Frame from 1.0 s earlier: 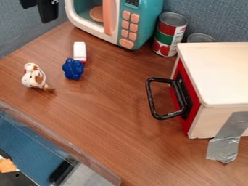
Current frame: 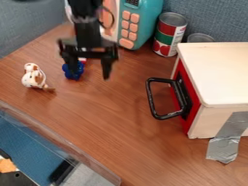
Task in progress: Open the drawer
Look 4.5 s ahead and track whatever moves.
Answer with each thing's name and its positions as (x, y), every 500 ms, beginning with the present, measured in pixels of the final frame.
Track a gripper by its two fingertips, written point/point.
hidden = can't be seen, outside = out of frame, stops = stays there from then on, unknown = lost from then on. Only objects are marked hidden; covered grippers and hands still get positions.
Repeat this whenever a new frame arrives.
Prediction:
red-fronted wooden drawer with black handle: (212, 96) (212, 96) (212, 96) (212, 96) (212, 96) (193, 96) (174, 96) (168, 96) (165, 97) (162, 97)
black robot gripper: (74, 76)/(106, 79) (106, 91)/(138, 89) (127, 102)/(158, 99) (136, 114)/(161, 112) (147, 113)/(156, 112) (126, 115)/(134, 114) (105, 115)/(113, 114) (96, 112)/(105, 111) (93, 115)/(103, 115) (90, 116)/(100, 115)

